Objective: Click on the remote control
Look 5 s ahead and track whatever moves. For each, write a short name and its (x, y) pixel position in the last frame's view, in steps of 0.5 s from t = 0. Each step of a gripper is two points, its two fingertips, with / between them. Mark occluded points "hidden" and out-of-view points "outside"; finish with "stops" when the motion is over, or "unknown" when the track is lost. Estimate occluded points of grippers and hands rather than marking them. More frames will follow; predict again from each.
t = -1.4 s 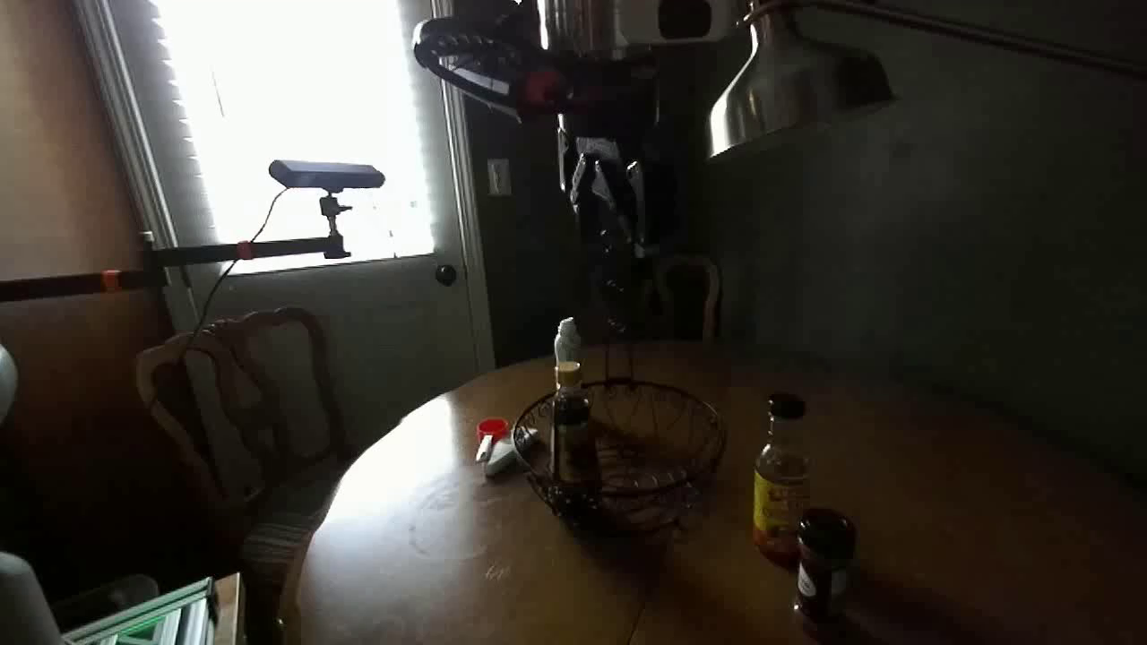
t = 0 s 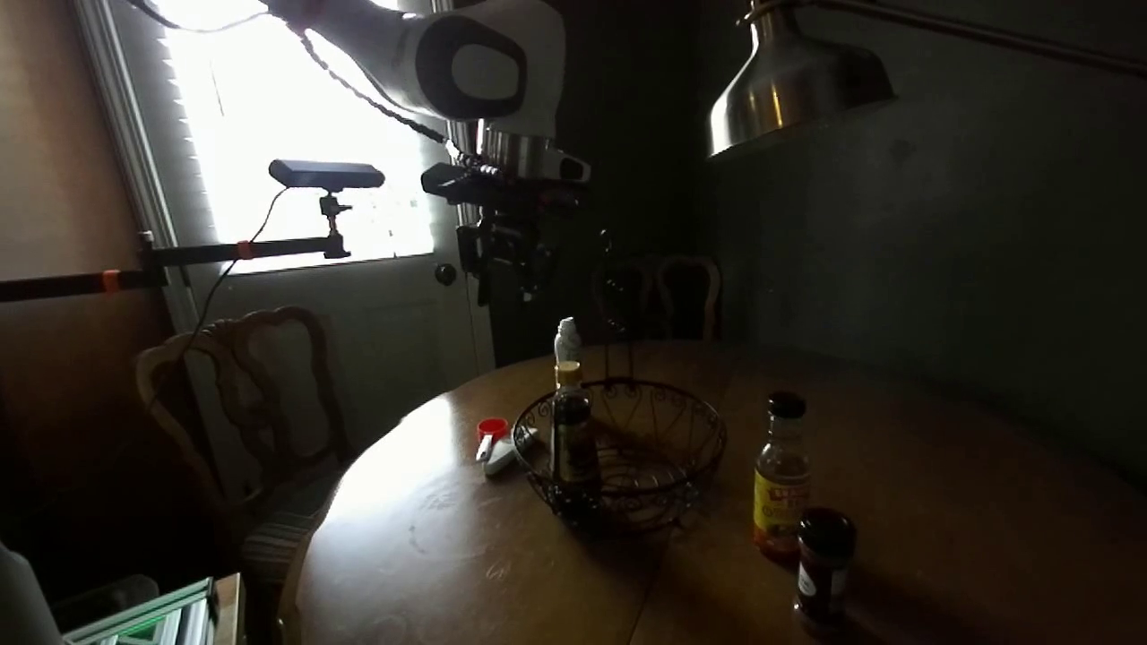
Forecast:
gripper: (523, 316)/(487, 306) (506, 334)/(499, 333) (501, 335)/(500, 335) (495, 348)/(495, 348) (499, 382)/(499, 382) (502, 405)/(502, 404) (501, 410)/(501, 409) (502, 425)/(501, 425) (513, 432)/(512, 432) stops

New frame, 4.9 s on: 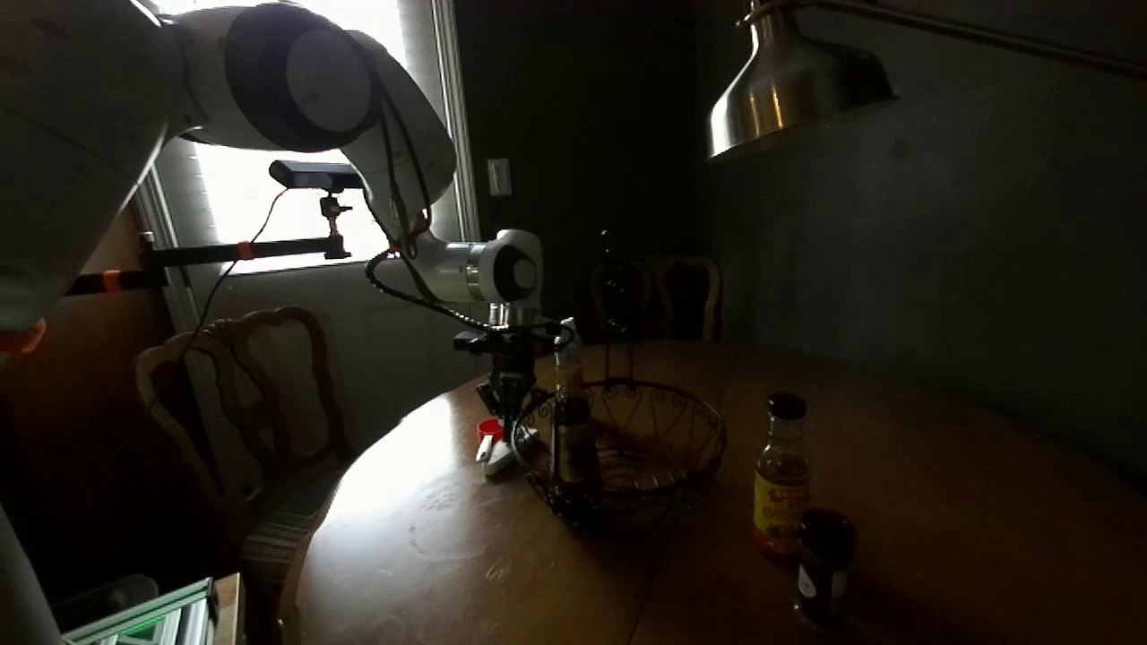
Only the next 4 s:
gripper: (513, 440)/(512, 440) (517, 438)/(517, 438) (520, 438)/(520, 438) (518, 438)/(518, 438) (517, 435)/(517, 435) (519, 415)/(518, 414) (510, 405)/(499, 403) (519, 378)/(484, 375) (478, 325)/(442, 331)

